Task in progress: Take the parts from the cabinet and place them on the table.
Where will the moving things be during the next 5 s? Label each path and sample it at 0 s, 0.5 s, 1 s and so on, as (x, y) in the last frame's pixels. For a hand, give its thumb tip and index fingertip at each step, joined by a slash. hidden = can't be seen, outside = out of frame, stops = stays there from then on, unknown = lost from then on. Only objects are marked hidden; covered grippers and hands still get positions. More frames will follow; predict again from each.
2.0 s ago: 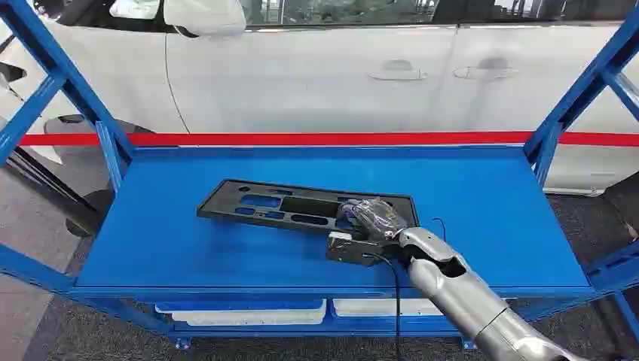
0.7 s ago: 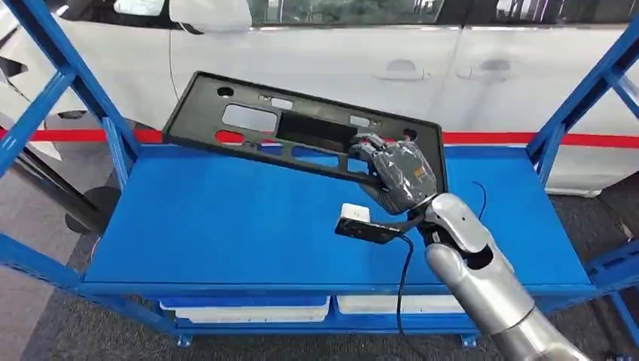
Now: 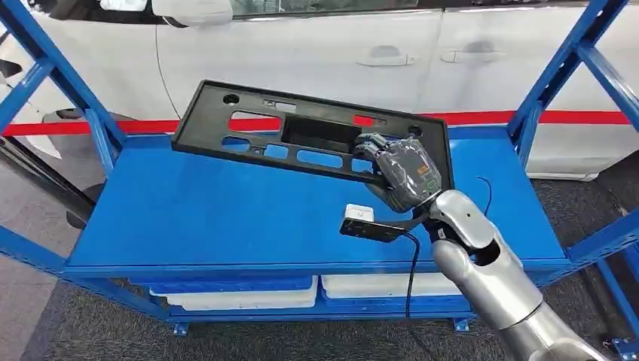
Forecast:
black plastic license plate holder: (318, 136) (324, 130) (329, 124) (333, 122) (336, 118) (337, 117) (337, 114) (336, 111) (339, 113) (335, 112) (333, 119)
right five-fingered robot hand: (364, 175)/(353, 149) (371, 173)/(363, 145) (377, 171)/(372, 142) (381, 170)/(377, 142) (383, 169)/(377, 141) (384, 167)/(378, 139) (385, 165)/(378, 137) (384, 162)/(377, 133) (385, 163)/(378, 133) (383, 161)/(376, 132) (383, 169)/(374, 139)

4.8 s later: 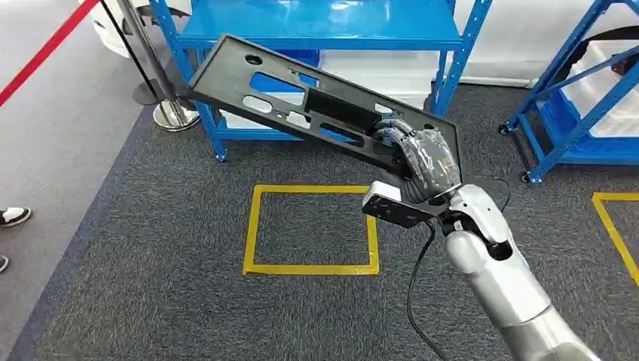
black plastic license plate holder: (332, 112) (333, 131) (343, 161) (336, 180) (343, 207) (350, 214) (346, 199) (341, 183) (336, 176) (333, 169) (318, 175)
right five-fingered robot hand: (381, 163)/(373, 133) (386, 178)/(375, 150) (391, 211)/(383, 183) (385, 232)/(375, 203) (387, 262)/(378, 233) (392, 270)/(385, 242) (392, 256)/(385, 227) (392, 241)/(384, 212) (385, 234)/(378, 204) (385, 227)/(379, 195) (372, 225)/(362, 196)

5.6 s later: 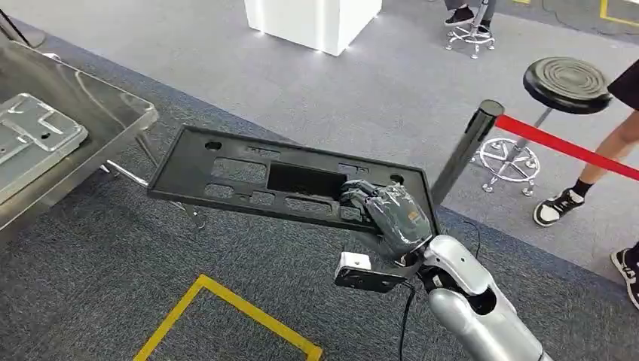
black plastic license plate holder: (299, 182) (303, 182) (313, 185) (324, 177) (335, 142) (340, 120) (344, 123) (340, 116) (337, 113) (337, 119) (341, 123)
right five-fingered robot hand: (355, 222)/(341, 196) (356, 221)/(342, 194) (362, 223)/(350, 197) (372, 222)/(362, 194) (390, 198)/(381, 168) (400, 183)/(392, 153) (401, 183)/(393, 153) (400, 179)/(393, 149) (398, 177)/(391, 147) (397, 181)/(389, 152) (399, 185)/(391, 156)

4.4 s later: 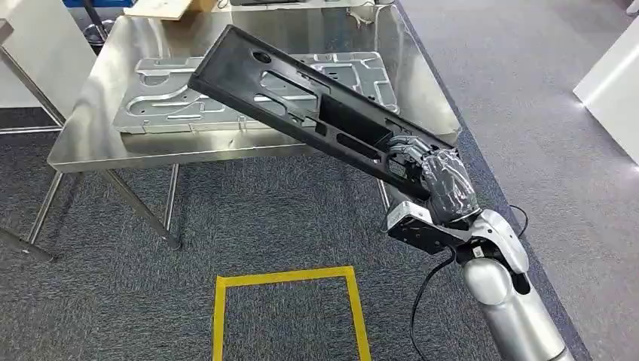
black plastic license plate holder: (336, 118) (341, 123) (340, 125) (342, 137) (292, 159) (282, 177) (300, 191) (311, 201) (317, 208) (307, 193) (312, 168)
right five-fingered robot hand: (396, 180)/(388, 151) (399, 184)/(391, 156) (398, 188)/(389, 160) (397, 192)/(388, 165) (348, 190)/(332, 164) (334, 195)/(317, 171) (342, 204)/(329, 184) (344, 209)/(327, 185) (343, 213)/(316, 179) (347, 213)/(317, 175) (348, 215)/(317, 175)

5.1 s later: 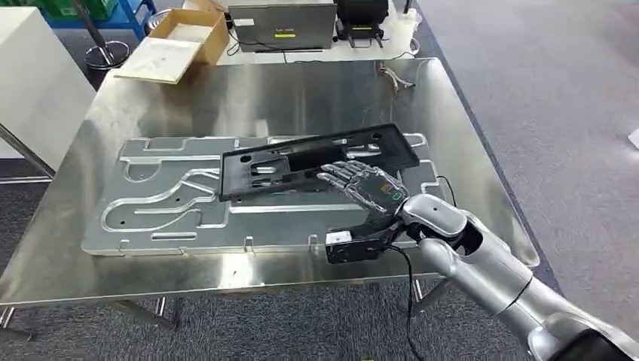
black plastic license plate holder: (315, 163) (296, 138) (300, 111) (299, 90) (299, 74) (302, 58) (304, 43) (305, 30) (307, 17) (308, 9) (309, 2)
right five-fingered robot hand: (348, 215)/(316, 176) (354, 233)/(323, 183) (345, 263)/(315, 213) (362, 325)/(346, 285) outside outside outside outside outside outside outside

